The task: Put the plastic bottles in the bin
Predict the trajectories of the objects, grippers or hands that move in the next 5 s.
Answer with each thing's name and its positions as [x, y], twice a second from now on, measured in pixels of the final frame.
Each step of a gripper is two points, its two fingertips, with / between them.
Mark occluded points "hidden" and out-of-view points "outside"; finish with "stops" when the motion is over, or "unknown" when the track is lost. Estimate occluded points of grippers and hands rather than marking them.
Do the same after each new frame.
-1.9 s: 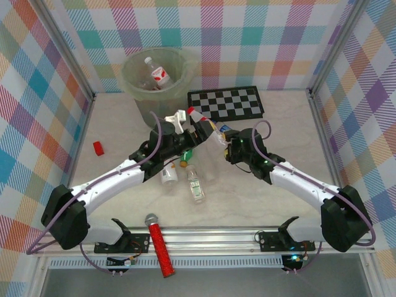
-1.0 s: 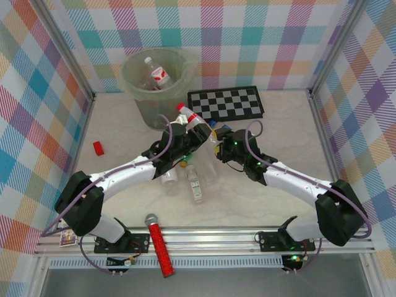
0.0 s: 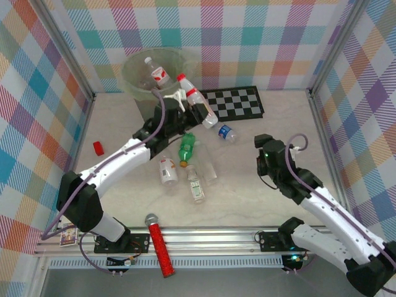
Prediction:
white bottle with red cap: [198, 102] [166, 66] [144, 42] [161, 64] [168, 72] stops
robot's left gripper: [200, 112]/[206, 108] [159, 71]/[165, 68] [148, 50]/[154, 47] [162, 76]/[170, 71] [155, 79]/[169, 72] [157, 74]/[168, 69] [155, 76]/[169, 70] [135, 80]/[154, 76] [149, 133]/[168, 130] [155, 149]/[173, 145] [154, 149]/[172, 144]
robot's right gripper: [257, 139]/[259, 157] [255, 156]/[264, 171] [245, 161]/[258, 174] [244, 162]/[257, 174] [241, 163]/[255, 175] [238, 161]/[252, 173] [232, 157]/[247, 168] [230, 131]/[239, 149] [231, 129]/[233, 147] [234, 130]/[232, 147] [235, 130]/[232, 145]

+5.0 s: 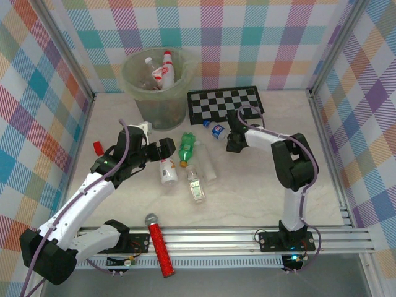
small blue-label Pepsi bottle: [218, 131] [218, 131] [215, 130] [223, 127] [219, 124] [207, 128] [200, 127] [191, 114] [157, 69] [144, 64] [142, 77]
robot's left gripper: [154, 148]/[172, 144] [153, 148]/[172, 144] [153, 149]/[172, 144] [157, 148]/[175, 143] [171, 134]/[187, 133] [195, 139]/[207, 141] [200, 138]/[206, 138] [190, 123]/[196, 122] [149, 75]/[159, 73] [138, 69]/[148, 68] [132, 76]/[150, 73]
robot's right gripper: [235, 130]/[232, 146] [230, 124]/[228, 144] [222, 126]/[220, 142] [232, 127]/[231, 139] [226, 110]/[233, 120] [203, 122]/[210, 127] [198, 121]/[205, 127] [213, 115]/[225, 124] [220, 136]/[235, 144] stops

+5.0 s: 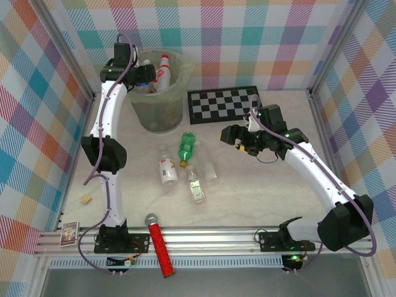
small blue-label Pepsi bottle: [142, 77] [144, 87] [144, 88] [144, 88] [144, 88] [144, 88] [144, 88] [144, 88] hidden [144, 88] hidden
tall clear bottle with white cap: [206, 163] [206, 163] [206, 163] [208, 157] [211, 151] [213, 144] [196, 139] [196, 135] [172, 88] [136, 64] [135, 70]
robot's left gripper: [132, 76]/[150, 74] [133, 75]/[152, 72] [129, 68]/[150, 65] [149, 121]/[164, 115] [152, 141]/[167, 134] [166, 137]/[178, 129] [189, 142]/[201, 134] [194, 135]/[201, 130] [175, 87]/[182, 83] [122, 57]/[131, 50] [128, 67]/[138, 64]
robot's right gripper: [221, 139]/[236, 146] [221, 145]/[238, 152] [209, 172]/[228, 168] [203, 173]/[221, 169] [207, 173]/[222, 170] [214, 162]/[226, 160] [197, 158]/[208, 155] [193, 156]/[207, 153] [203, 150]/[223, 146] [209, 161]/[229, 159] [210, 165]/[230, 163]

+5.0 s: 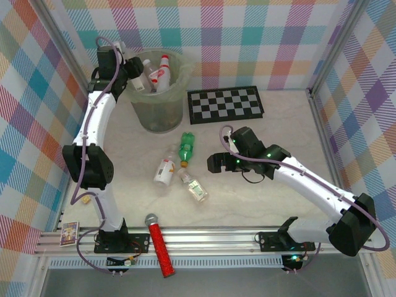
tall clear bottle with white cap: [135, 70] [140, 71] stops
clear bottle with white-green label: [194, 186] [194, 186] [194, 186] [194, 186] [193, 185] [192, 185] [191, 184] [191, 183] [187, 163] [185, 151] [177, 132]
robot's left gripper: [128, 67]/[138, 63] [137, 70]/[147, 68] [132, 73]/[149, 69] [125, 68]/[140, 65] [133, 71]/[146, 69] [137, 70]/[150, 68] [128, 71]/[147, 68] [133, 110]/[149, 102] [140, 122]/[153, 112] [174, 129]/[182, 120] [176, 127]/[180, 123]
robot's right gripper: [210, 165]/[230, 163] [210, 166]/[230, 163] [210, 166]/[230, 164] [209, 166]/[230, 164] [208, 168]/[228, 166] [206, 169]/[227, 167] [193, 192]/[212, 183] [194, 198]/[207, 191] [194, 182]/[204, 176] [187, 158]/[197, 153] [184, 155]/[195, 151]

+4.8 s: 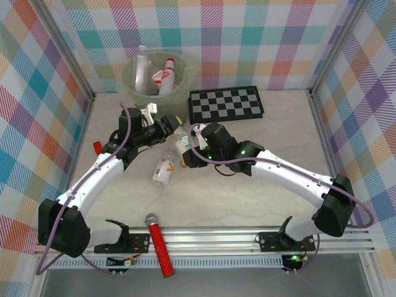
white bottle with red cap: [167, 79] [167, 79] [167, 79] [167, 79] [167, 78] [166, 77] [169, 78] [173, 80] [177, 81] stops
tall clear bottle with white cap: [141, 71] [141, 71] [141, 71] [141, 71] [141, 71] [141, 71] [144, 72] [148, 73] [151, 75] stops
clear bottle with white-green label: [184, 145] [168, 112] [149, 84] [142, 75] [151, 77] [150, 76] [154, 78] [159, 79] [163, 81] stops
clear bottle with red label: [159, 79] [159, 79] [159, 79] [159, 79] [159, 79] [158, 78] [162, 79] [165, 80] [169, 81] stops
translucent green bin: [160, 92] [160, 92] [160, 92] [160, 92] [159, 91] [159, 91] [162, 92] [165, 94] [168, 96] stops
robot's left gripper: [176, 129]/[182, 122] [175, 119]/[179, 115] [123, 59]/[128, 53] [124, 65]/[132, 60] [120, 63]/[135, 55] [132, 60]/[145, 51] [140, 62]/[152, 55] [151, 67]/[164, 64] [141, 55]/[160, 51] [131, 102]/[150, 97] [134, 141]/[149, 132]
robot's right gripper: [185, 157]/[195, 152] [179, 152]/[198, 145] [206, 151]/[227, 147] [209, 159]/[230, 156] [207, 162]/[228, 159] [205, 164]/[226, 161] [205, 165]/[225, 162] [203, 164]/[224, 161] [194, 158]/[214, 160] [182, 149]/[197, 151] [181, 152]/[192, 155]

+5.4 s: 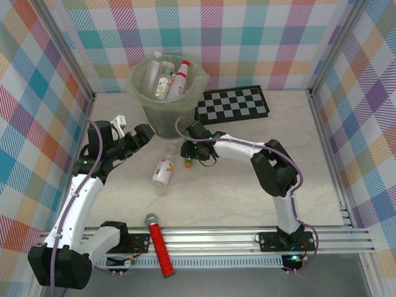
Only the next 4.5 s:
green bottle with orange cap: [189, 148] [185, 147] [180, 145] [178, 143] [161, 111] [151, 92] [147, 87] stops
robot's left gripper: [141, 142]/[153, 131] [150, 131]/[159, 119] [168, 136]/[176, 126] [172, 135]/[178, 129] [166, 118]/[171, 112] [126, 60]/[133, 53] [131, 70]/[140, 64] [128, 69]/[140, 62] [136, 67]/[144, 64] [133, 71]/[145, 66]
robot's right gripper: [184, 153]/[195, 155] [186, 153]/[196, 153] [181, 156]/[188, 154] [178, 151]/[184, 148] [178, 144]/[191, 140] [198, 151]/[214, 147] [200, 155]/[216, 151] [198, 157]/[214, 155] [195, 160]/[212, 158] [192, 161]/[208, 159]

